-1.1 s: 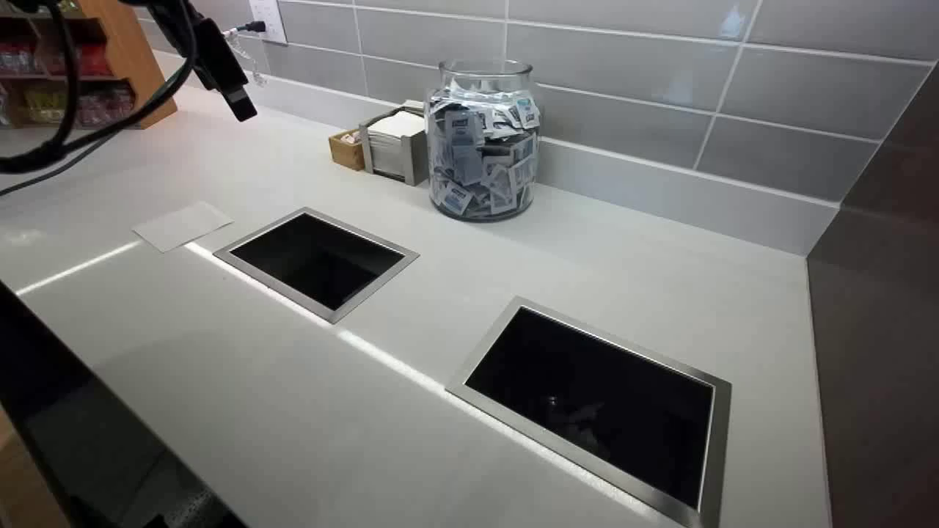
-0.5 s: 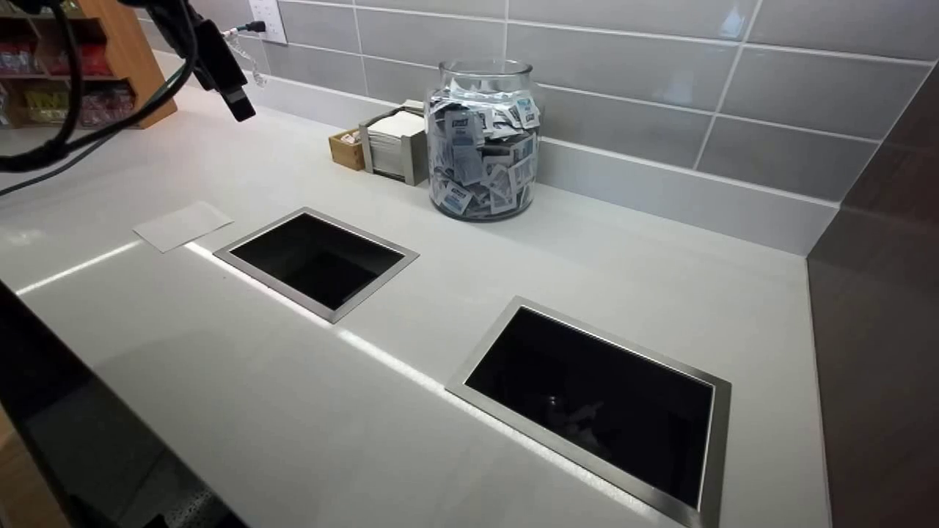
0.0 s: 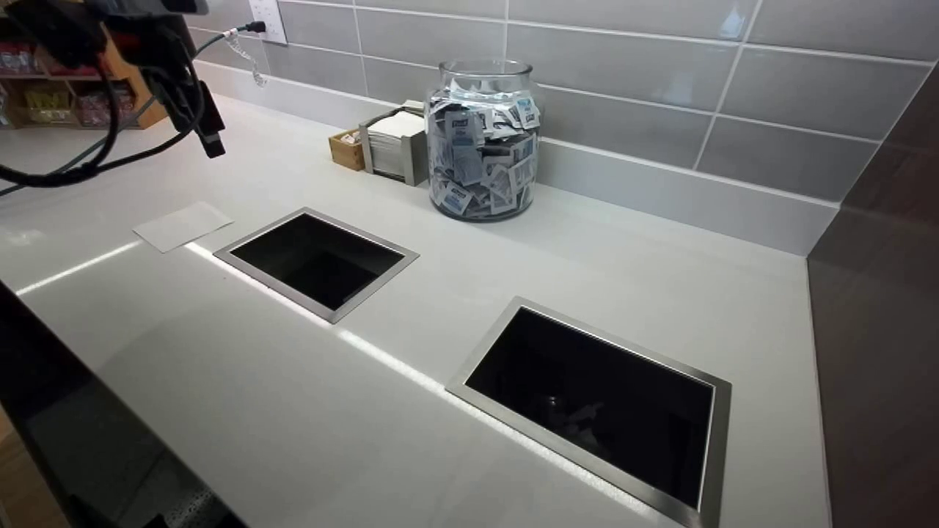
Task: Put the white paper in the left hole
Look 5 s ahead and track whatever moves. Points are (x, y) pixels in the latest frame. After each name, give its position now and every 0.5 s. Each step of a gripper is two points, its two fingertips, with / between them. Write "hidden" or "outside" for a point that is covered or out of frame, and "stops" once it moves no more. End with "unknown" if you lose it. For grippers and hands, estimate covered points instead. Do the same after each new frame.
white paper napkin: (182, 226) (182, 226) (182, 226) (182, 226) (182, 226) (182, 226) (182, 226) (181, 224) (180, 221) (195, 208) (237, 180)
gripper: (217, 156)/(187, 133) (193, 184)/(171, 164) (193, 183)/(170, 164) (191, 203)/(164, 186) (200, 219)/(172, 202) (207, 225)/(178, 210) (208, 230)/(177, 216) (206, 229)/(187, 221) (199, 221)/(199, 221) (205, 202)/(205, 202) (241, 169)/(241, 169)

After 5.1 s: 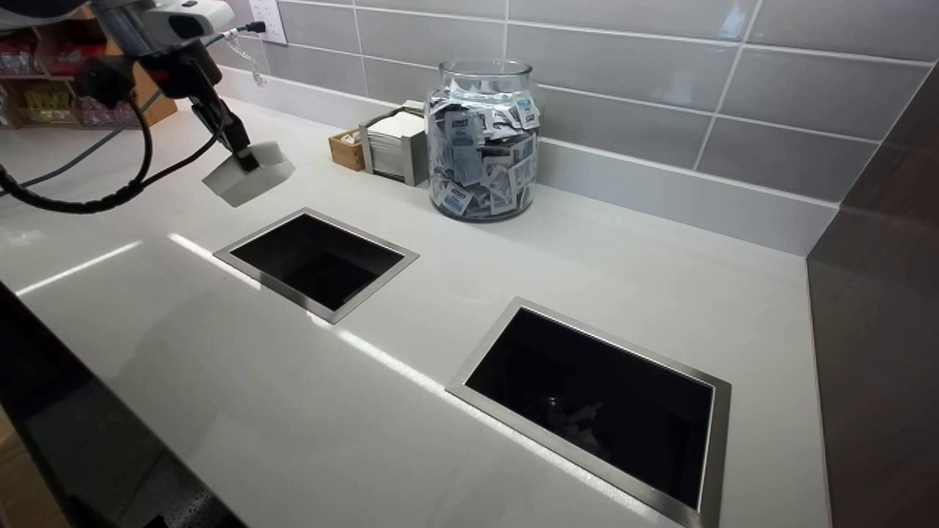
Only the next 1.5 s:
white paper napkin: (248, 173) (275, 183) (283, 201) hidden
gripper: (252, 168)/(252, 168) (279, 167)/(278, 166) (285, 167)/(276, 159) (278, 165)/(260, 147)

